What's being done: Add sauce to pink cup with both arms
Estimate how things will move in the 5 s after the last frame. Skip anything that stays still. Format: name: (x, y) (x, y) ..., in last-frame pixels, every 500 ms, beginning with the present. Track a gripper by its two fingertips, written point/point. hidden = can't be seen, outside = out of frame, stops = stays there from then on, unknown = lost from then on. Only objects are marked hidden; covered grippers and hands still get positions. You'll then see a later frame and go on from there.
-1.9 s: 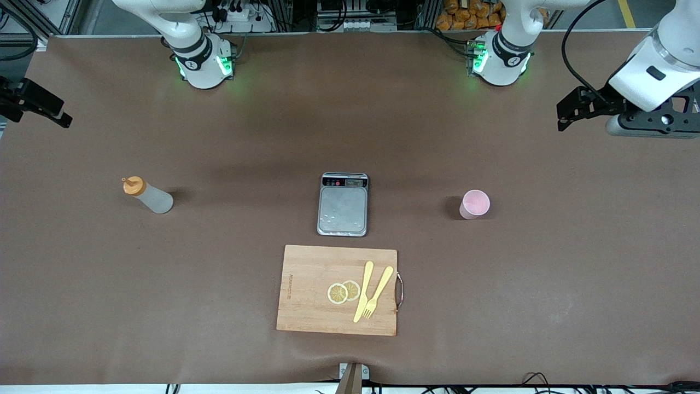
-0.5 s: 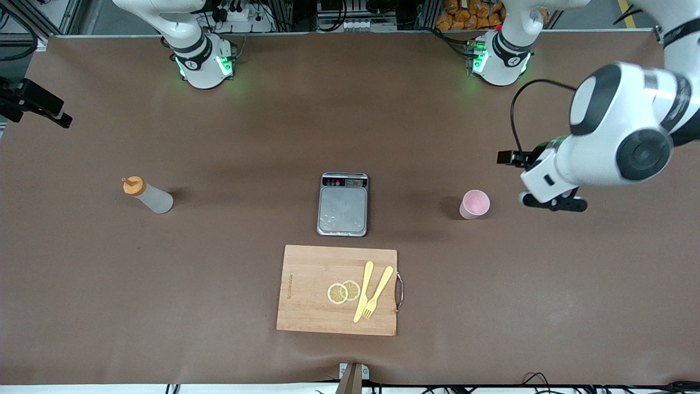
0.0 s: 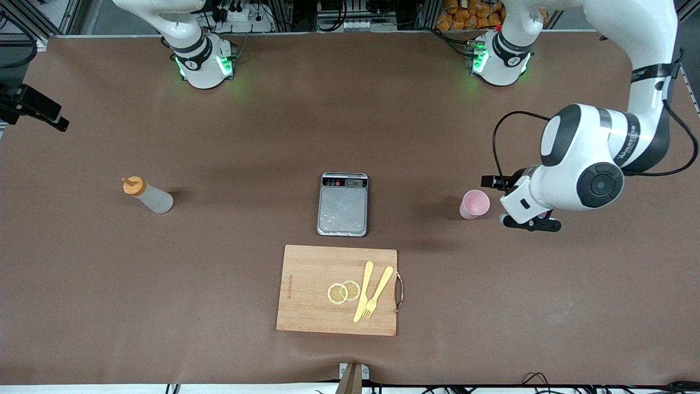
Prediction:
pink cup: (474, 205) (474, 205) (474, 205) (474, 205) (474, 205) (474, 205) (472, 204) (447, 196) (402, 192) (357, 187) (351, 192)
robot's left gripper: (487, 183)/(521, 186) (476, 191)/(508, 194) (475, 195)/(505, 198) (474, 198)/(503, 200) (468, 200)/(496, 202) (473, 205)/(491, 207) (482, 209)/(483, 210) (458, 196)/(459, 197) (414, 183)/(415, 183) (366, 189)/(368, 189) (349, 197)/(351, 196)
robot's right gripper: (19, 121)/(65, 127) (21, 140)/(65, 149) outside/(31, 159) outside/(20, 158) (25, 148)/(40, 174) (53, 159)/(63, 187) (75, 168)/(80, 196) (102, 177)/(103, 204) (122, 185)/(121, 213) (139, 185)/(140, 213) (144, 187)/(147, 214)

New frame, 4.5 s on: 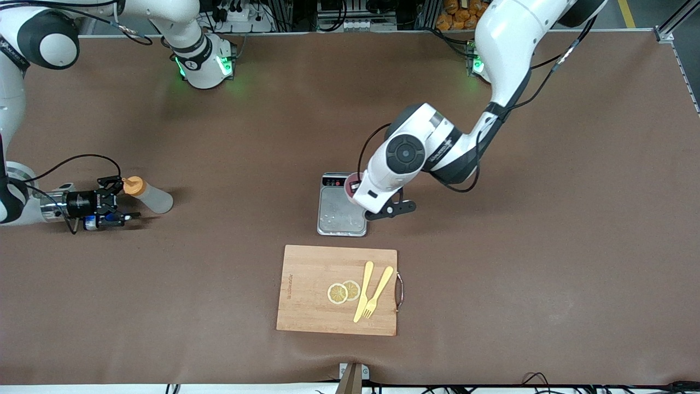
pink cup: (358, 187) (351, 192) (345, 197) (340, 200) stops
sauce bottle with orange cap: (149, 196) (150, 197) (150, 198) (153, 199) (158, 204) (162, 209) (177, 208) (210, 206) (243, 203) (271, 200) (277, 197)
robot's left gripper: (367, 189)/(368, 189) (350, 197)/(351, 196) (343, 199)/(352, 196) (332, 202)/(360, 194) (353, 190)/(385, 183) (405, 183)/(439, 177) (465, 185)/(501, 180) (494, 177)/(534, 175) (562, 147)/(608, 149) (575, 122)/(623, 127) (572, 125)/(618, 126)
robot's right gripper: (138, 185)/(140, 213) (144, 187)/(147, 214) (148, 187)/(150, 212) (152, 191)/(154, 205) (158, 196)/(161, 211) (161, 201)/(165, 217) (175, 199)/(182, 216) (203, 198)/(207, 215) (241, 197)/(243, 213) (263, 188)/(264, 204) (270, 185)/(270, 200)

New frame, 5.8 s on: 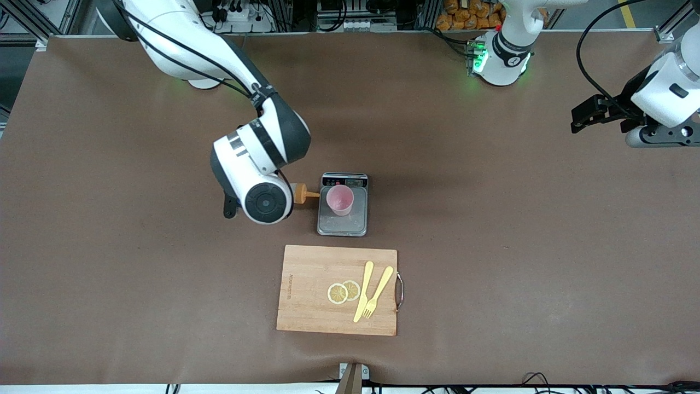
sauce bottle with orange cap: (287, 194) (292, 191) (294, 191) (283, 196) (259, 204) (209, 205) (157, 200) (142, 197) (145, 198) (147, 200) (150, 202)
robot's right gripper: (272, 182)/(271, 197) (272, 180)/(271, 194) (275, 181)/(273, 193) (268, 185)/(266, 198) (247, 193)/(247, 208) (203, 196)/(206, 211) (156, 192)/(161, 208) (140, 188)/(144, 203) (142, 190)/(145, 203) (151, 192)/(154, 204) (151, 195)/(153, 207)

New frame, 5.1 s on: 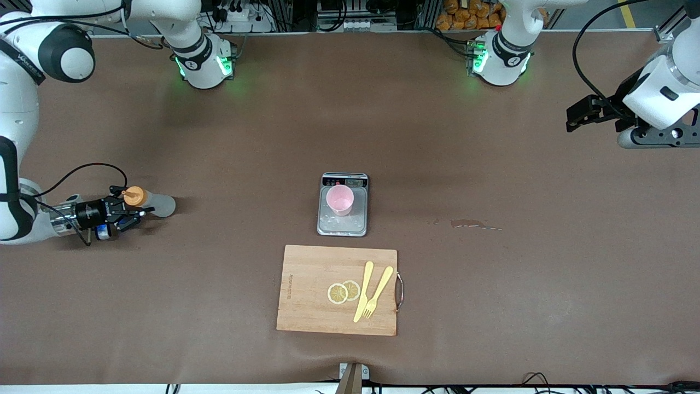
robot's left gripper: (569, 128)/(614, 128) (563, 126)/(608, 127) (557, 125)/(602, 126) (553, 125)/(598, 127) (557, 126)/(602, 127) (572, 129)/(616, 128) (572, 127)/(617, 129) (573, 127)/(618, 127) (576, 126)/(622, 126) (578, 131)/(624, 131) (579, 131)/(626, 132)
robot's right gripper: (151, 195)/(153, 208) (151, 195)/(154, 210) (140, 192)/(144, 219) (115, 189)/(121, 218) (81, 178)/(90, 210) (65, 149)/(83, 181) (85, 124)/(115, 153) (43, 101)/(78, 120) (46, 108)/(82, 126) (40, 122)/(79, 134) (41, 123)/(80, 135)

